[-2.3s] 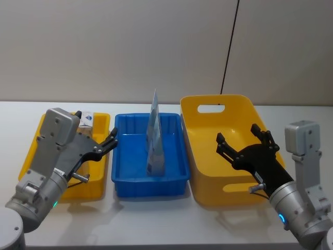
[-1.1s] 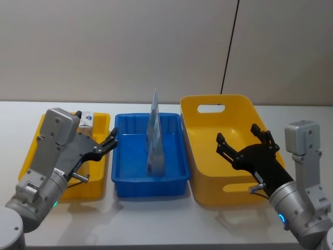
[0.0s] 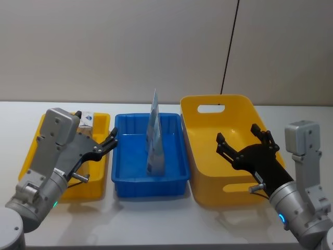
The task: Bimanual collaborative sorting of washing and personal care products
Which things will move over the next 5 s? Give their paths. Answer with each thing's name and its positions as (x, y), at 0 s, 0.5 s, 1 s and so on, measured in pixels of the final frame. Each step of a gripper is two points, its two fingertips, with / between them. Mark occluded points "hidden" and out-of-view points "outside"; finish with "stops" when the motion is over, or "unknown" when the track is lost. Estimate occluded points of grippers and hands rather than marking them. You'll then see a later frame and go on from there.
robot's left gripper: (81, 113)/(114, 130) (78, 123)/(111, 138) (71, 140)/(103, 152) (69, 143)/(101, 154) (65, 142)/(97, 151) (60, 144)/(92, 152) (58, 147)/(91, 153) (54, 151)/(86, 155) (59, 153)/(80, 155) (62, 154)/(76, 155) (62, 152)/(77, 154)

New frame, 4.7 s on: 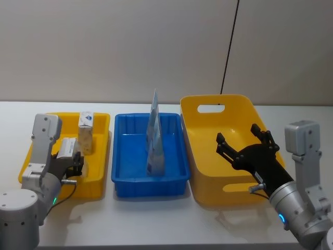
white wrapped soap box: (72, 156) (72, 152) (76, 135) (88, 124) (104, 128) (122, 145) (138, 170) (150, 193) (154, 201) (156, 203) (156, 204)
robot's left gripper: (62, 154)/(76, 155) (63, 146)/(78, 149) (68, 124)/(82, 131) (80, 111)/(94, 120) (97, 115)/(109, 127) (117, 130)/(126, 145) (135, 156)/(141, 173) (148, 178)/(151, 197) (153, 184)/(155, 203) (154, 186)/(156, 205) (155, 186)/(156, 205)

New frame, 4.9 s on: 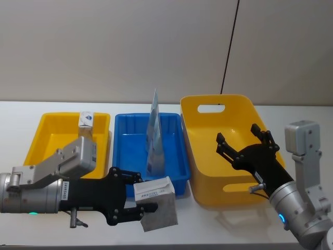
robot's right gripper: (220, 135)/(253, 125) (220, 135)/(253, 125) (215, 141)/(246, 127) (212, 156)/(238, 135) (211, 180)/(229, 151) (208, 216)/(217, 178) outside/(197, 207) outside/(189, 209) (183, 247)/(184, 203) (179, 236)/(181, 195) (174, 224)/(178, 186)

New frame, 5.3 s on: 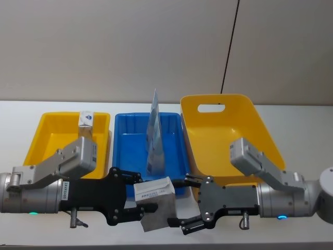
white wrapped soap box: (156, 204) (155, 202) (155, 201) (155, 200) (156, 200) (161, 201) (163, 201) (166, 194) (177, 175) (192, 151) (209, 133)
robot's left gripper: (155, 186)/(156, 205) (155, 186)/(156, 205) (155, 186)/(156, 205) (155, 186)/(156, 205) (155, 186)/(156, 205) (155, 187)/(156, 206) (154, 180)/(157, 213) (151, 173)/(155, 215) (132, 159)/(143, 197) (111, 144)/(128, 175) (110, 141)/(128, 172)
robot's right gripper: (168, 220)/(172, 183) (158, 220)/(162, 184) (154, 217)/(157, 188) (154, 209)/(156, 196) (155, 210)/(156, 197) (163, 212)/(164, 199) (167, 211)/(168, 198) (167, 206)/(169, 194) (176, 187)/(179, 176) (191, 161)/(197, 152) (209, 138)/(217, 131)

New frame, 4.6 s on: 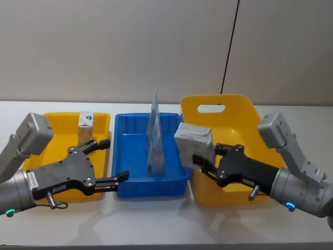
white wrapped soap box: (195, 146) (213, 129) (230, 118) (237, 116) (236, 117) (214, 132) (207, 137) (205, 138) stops
robot's right gripper: (195, 155)/(201, 147) (212, 136)/(221, 129) (230, 126)/(240, 121) (235, 125)/(246, 121) (234, 125)/(244, 121) (228, 127)/(248, 119) (223, 129)/(254, 118) (223, 129)/(253, 118) (215, 128)/(245, 116) (192, 125)/(220, 112) (174, 126)/(203, 113)

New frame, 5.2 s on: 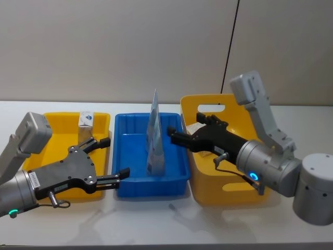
robot's right gripper: (169, 128)/(197, 115) (155, 136)/(185, 120) (145, 144)/(174, 127) (142, 146)/(172, 130) (142, 146)/(172, 131) (145, 146)/(174, 132) (142, 145)/(171, 131) (139, 146)/(167, 130) (143, 143)/(161, 132) (150, 140)/(155, 136) (151, 139)/(155, 137)

